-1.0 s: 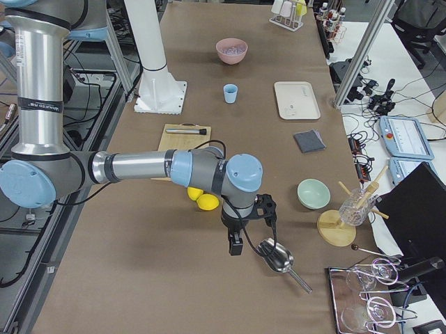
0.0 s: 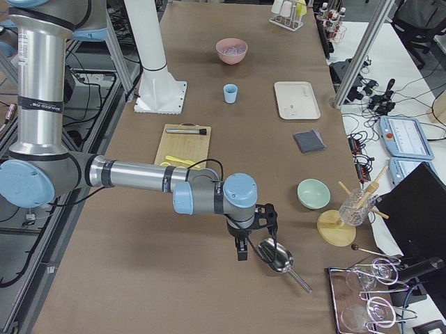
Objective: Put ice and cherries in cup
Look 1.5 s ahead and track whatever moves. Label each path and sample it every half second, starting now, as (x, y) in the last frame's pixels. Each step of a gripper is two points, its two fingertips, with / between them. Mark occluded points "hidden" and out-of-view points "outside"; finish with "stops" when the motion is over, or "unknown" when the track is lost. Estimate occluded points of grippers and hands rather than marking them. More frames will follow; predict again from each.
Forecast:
robot's right gripper: (239, 230)/(241, 256) (233, 228)/(235, 253) (229, 229)/(230, 254) (229, 226)/(231, 251)

